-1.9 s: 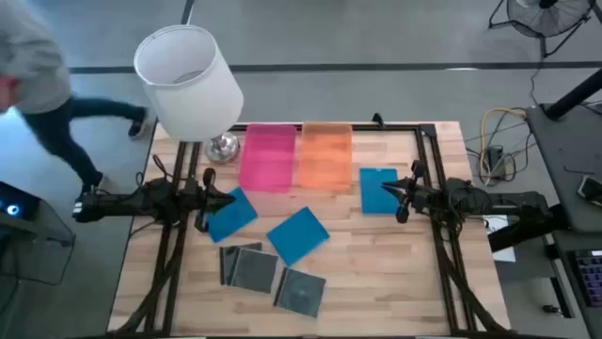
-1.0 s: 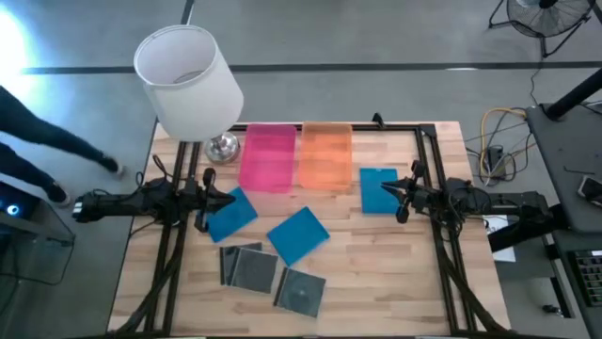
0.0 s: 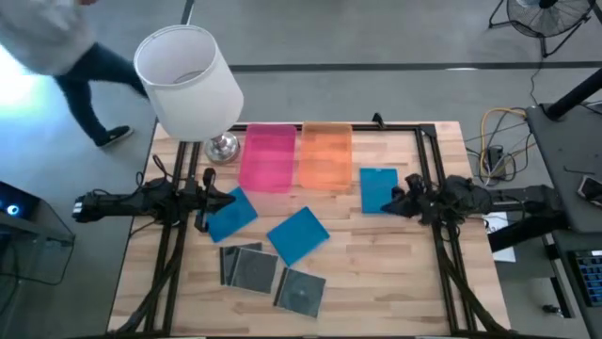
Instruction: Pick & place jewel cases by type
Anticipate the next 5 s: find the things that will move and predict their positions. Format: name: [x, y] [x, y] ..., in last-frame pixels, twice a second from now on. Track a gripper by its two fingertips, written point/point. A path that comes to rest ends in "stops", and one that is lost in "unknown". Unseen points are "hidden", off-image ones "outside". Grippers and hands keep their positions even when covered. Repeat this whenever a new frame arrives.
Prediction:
blue jewel case: [380, 190] [380, 190] [380, 190] [380, 190] [380, 190] [380, 190] [380, 190] [378, 191] [374, 190] [369, 187] [364, 184]
robot's left gripper: [238, 201]/[238, 201] [238, 201]/[238, 201] [227, 177]/[227, 177] [260, 177]/[260, 177] [329, 200]/[329, 200] [349, 213]/[349, 213] [358, 213]/[358, 213] [360, 208]/[363, 208] [362, 212]/[364, 213] [361, 215]/[363, 216] [362, 218]/[364, 220]
robot's right gripper: [381, 207]/[380, 207] [377, 189]/[378, 189] [396, 204]/[405, 205] [392, 199]/[406, 201] [391, 199]/[404, 201] [391, 196]/[401, 202] [388, 197]/[399, 201] [385, 199]/[395, 202] [387, 205]/[398, 208] [368, 203]/[377, 205] [364, 185]/[371, 187]

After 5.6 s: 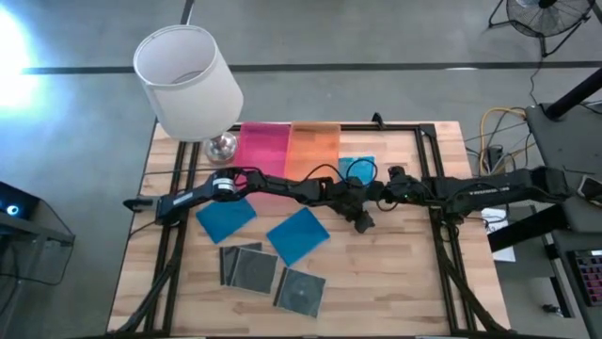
blue jewel case: [357, 180] [354, 181] [354, 181] [353, 182] [352, 186] [358, 202] [364, 209] [364, 209] [357, 210] stops
robot's left gripper: [371, 223]/[373, 224] [365, 225]/[367, 227] [332, 204]/[335, 206] [341, 195]/[344, 197] [329, 191]/[331, 193] [315, 199]/[317, 201] [336, 217]/[338, 220] [346, 210]/[348, 211] [333, 204]/[336, 206] [331, 203]/[333, 204] [334, 206]/[337, 208]
robot's right gripper: [363, 190]/[371, 191] [361, 183]/[369, 183] [375, 185]/[385, 186] [367, 192]/[378, 192] [352, 196]/[361, 194] [357, 221]/[367, 219] [375, 227]/[387, 228] [389, 222]/[400, 226] [383, 219]/[393, 222] [380, 216]/[389, 219] [378, 216]/[387, 218]

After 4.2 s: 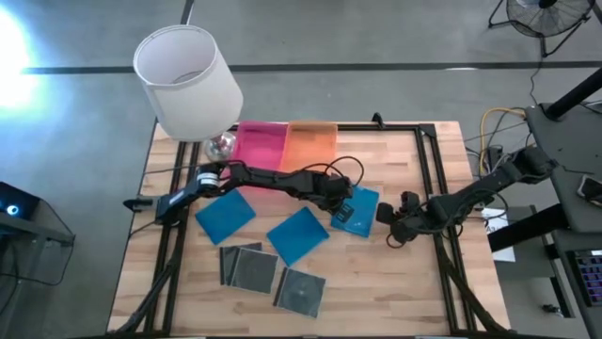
robot's left gripper: [334, 201]/[336, 203] [334, 206]/[337, 207] [334, 209]/[338, 211] [334, 208]/[341, 210] [333, 216]/[340, 218] [336, 221]/[342, 224] [335, 223]/[342, 227] [337, 229]/[343, 232] [339, 234]/[344, 238] [342, 228]/[348, 232] [341, 225]/[347, 229]
robot's right gripper: [381, 216]/[391, 219] [380, 216]/[389, 219] [375, 216]/[385, 217] [375, 216]/[384, 218] [370, 220]/[379, 223] [365, 221]/[374, 223] [362, 222]/[371, 223] [357, 216]/[366, 214] [358, 207]/[367, 204] [375, 192]/[385, 193] [365, 188]/[375, 189]

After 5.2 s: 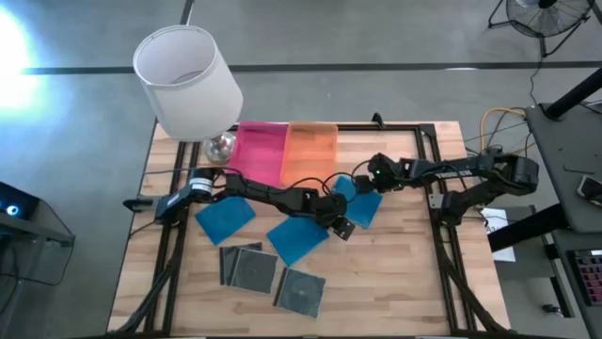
blue jewel case: [355, 202] [348, 213] [342, 217] [342, 216] [346, 215] [347, 194] [329, 160] [316, 155] [329, 165] [341, 173] [343, 174]
orange plastic tray: [309, 154] [309, 154] [309, 154] [309, 154] [309, 154] [309, 154] [309, 154] [310, 155] [324, 159] [341, 166] [343, 167]
robot's left gripper: [341, 224]/[347, 228] [332, 228]/[338, 231] [327, 232]/[334, 236] [330, 231]/[335, 235] [329, 227]/[335, 231] [312, 200]/[319, 204] [280, 183]/[286, 186] [270, 182]/[275, 185] [270, 178]/[276, 182] [270, 178]/[276, 182] [253, 181]/[260, 184]
robot's right gripper: [360, 194]/[370, 193] [356, 212]/[364, 211] [348, 213]/[354, 211] [343, 223]/[350, 219] [345, 221]/[347, 220] [357, 206]/[357, 206] [324, 162]/[324, 162] [308, 163]/[309, 163] [337, 168]/[347, 168] [361, 163]/[371, 163] [313, 167]/[322, 165]

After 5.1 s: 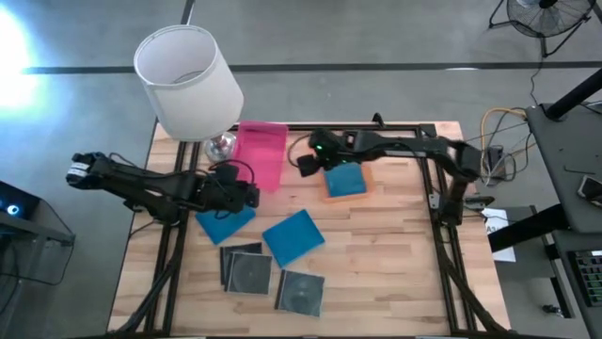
blue jewel case: [343, 174] [344, 174] [348, 174] [353, 174] stops
pink plastic tray: [258, 154] [258, 154] [257, 155] [257, 155] [258, 156] [261, 157] [269, 159] [277, 161] [280, 167] stops
orange plastic tray: [343, 167] [345, 167] [349, 166] [353, 166] stops
robot's right gripper: [306, 167]/[315, 164] [296, 173]/[305, 170] [304, 163]/[313, 158] [287, 156]/[297, 153] [277, 168]/[287, 166] [281, 174]/[290, 172] [297, 178]/[298, 178] [299, 184]/[299, 184] [306, 187]/[306, 187] [306, 185]/[314, 184] [320, 189]/[334, 185]

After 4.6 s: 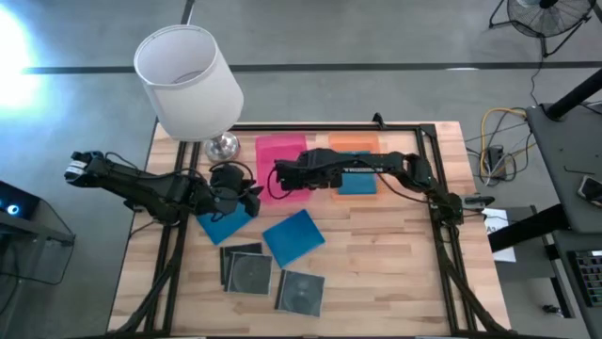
blue jewel case: [293, 238] [293, 238] [293, 238] [293, 238] [293, 238] [293, 238] [292, 239] [290, 241] [295, 243] [307, 232] [353, 198]
black CD jewel case: [248, 273] [248, 273] [248, 273] [248, 274] [246, 278] [241, 284] stops
black CD jewel case: [242, 264] [242, 264] [242, 264] [241, 264] [239, 267] [233, 274] stops
robot's left gripper: [256, 181]/[262, 186] [260, 189]/[265, 194] [270, 228]/[275, 233] [266, 249]/[273, 253] [258, 255]/[265, 261] [262, 247]/[269, 251] [264, 252]/[271, 256] [264, 252]/[270, 258] [269, 251]/[274, 256] [273, 247]/[280, 252] [271, 245]/[278, 248]
robot's right gripper: [304, 183]/[315, 182] [327, 201]/[341, 196] [316, 238]/[328, 233] [315, 240]/[325, 236] [317, 238]/[327, 234] [312, 235]/[322, 231] [308, 242]/[316, 237] [305, 246]/[312, 239] [294, 254]/[300, 247] [301, 246]/[302, 245] [360, 196]/[360, 196]

